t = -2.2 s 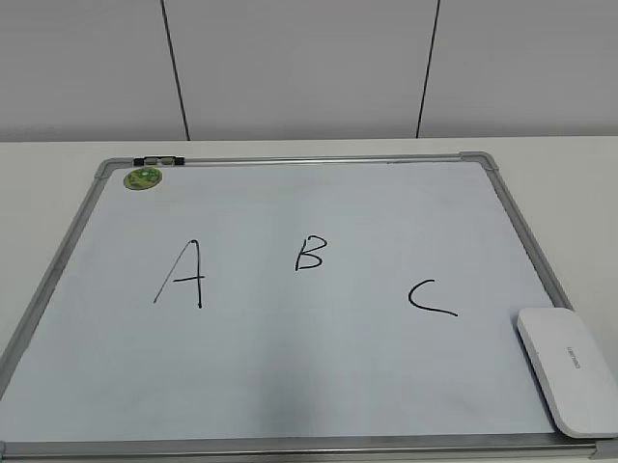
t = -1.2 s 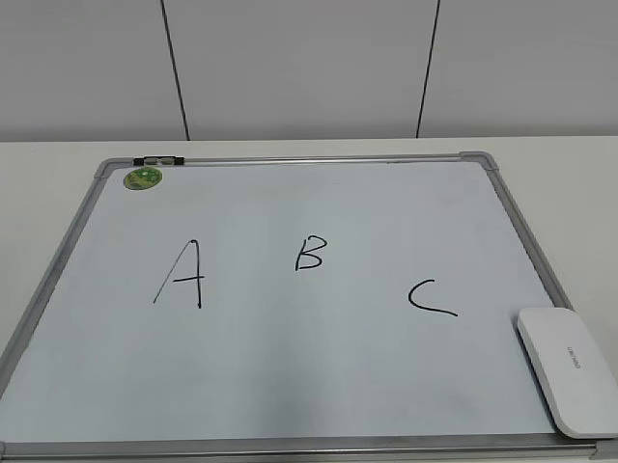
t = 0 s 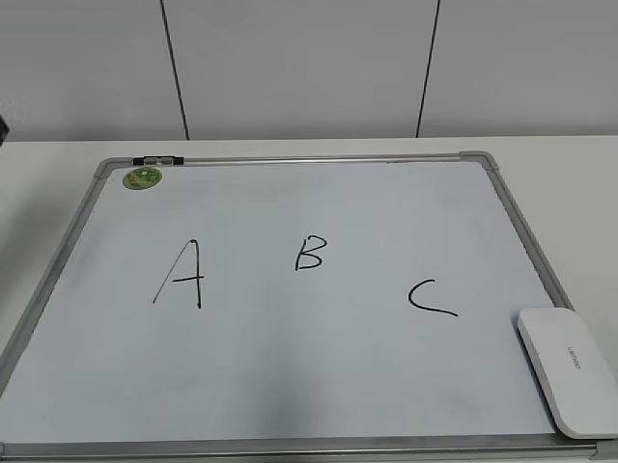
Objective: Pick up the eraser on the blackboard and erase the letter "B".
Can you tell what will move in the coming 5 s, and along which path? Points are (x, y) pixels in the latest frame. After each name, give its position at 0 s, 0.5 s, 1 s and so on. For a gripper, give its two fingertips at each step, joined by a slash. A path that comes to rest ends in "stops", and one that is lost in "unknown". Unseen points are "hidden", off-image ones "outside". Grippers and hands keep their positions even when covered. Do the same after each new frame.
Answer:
robot's left gripper: outside/(35, 169) (36, 209)/(75, 210) (51, 229)/(84, 229) (63, 244)/(93, 244) (69, 254)/(97, 254) (88, 253)/(90, 253) stops
robot's right gripper: outside outside outside outside outside outside outside outside outside (582, 374)/outside (555, 360)/(614, 356)

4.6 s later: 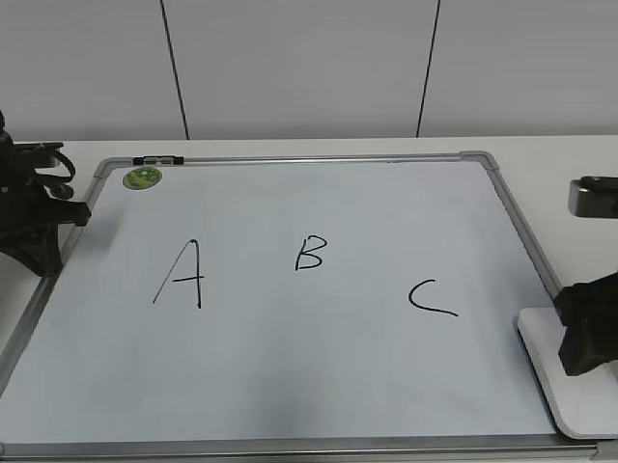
white whiteboard eraser: (570, 371) (570, 371) (570, 371) (570, 371) (570, 371) (570, 371) (566, 321) (488, 271) (429, 241) (386, 230) (347, 237)
robot's right gripper: (573, 370)/outside (551, 365)/(612, 361) (535, 375)/(608, 372) (540, 371)/(612, 368) (537, 380)/(604, 379) (541, 379)/(598, 378) (539, 336)/(597, 334) (459, 278)/(508, 271) (402, 240)/(445, 237) (360, 227)/(399, 228) (326, 242)/(365, 242)

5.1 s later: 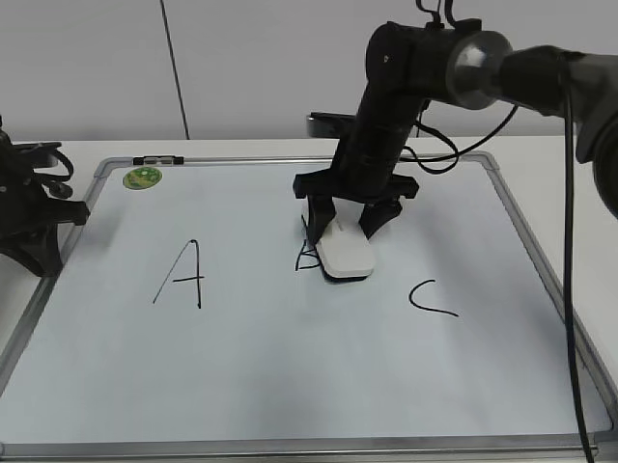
white whiteboard eraser: (338, 240) (305, 253) (268, 271) (269, 256) (348, 204) (428, 189) (499, 213) (505, 217) (505, 218) (505, 227) (504, 231)
robot's right gripper: (312, 248)/(351, 246) (281, 270)/(320, 265) (236, 293)/(278, 285) (242, 262)/(283, 253) (323, 208)/(361, 203) (402, 187)/(442, 185) (475, 218)/(518, 218) (480, 222)/(522, 221) (481, 222)/(523, 221) (481, 233)/(523, 231) (478, 234)/(530, 231)

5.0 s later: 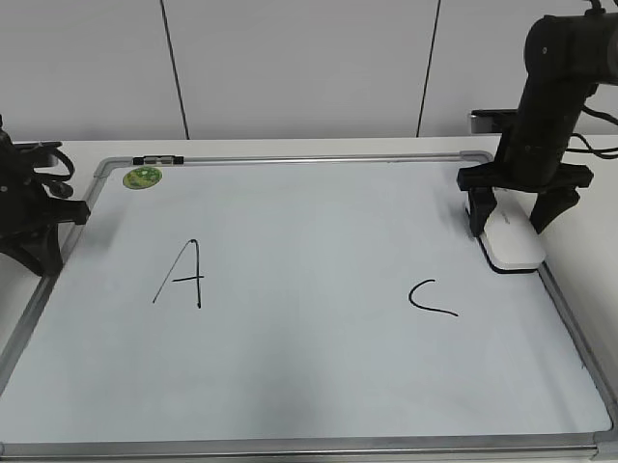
robot's left gripper: (89, 253)/(96, 253) (69, 221)/(105, 220) (42, 206)/(87, 205) outside/(41, 188) outside outside outside outside stops
robot's right gripper: (478, 234)/(530, 231) (483, 203)/(537, 201) (493, 174)/(543, 175) (543, 200)/(601, 202) (533, 234)/(594, 238) (575, 279)/outside outside outside outside stops

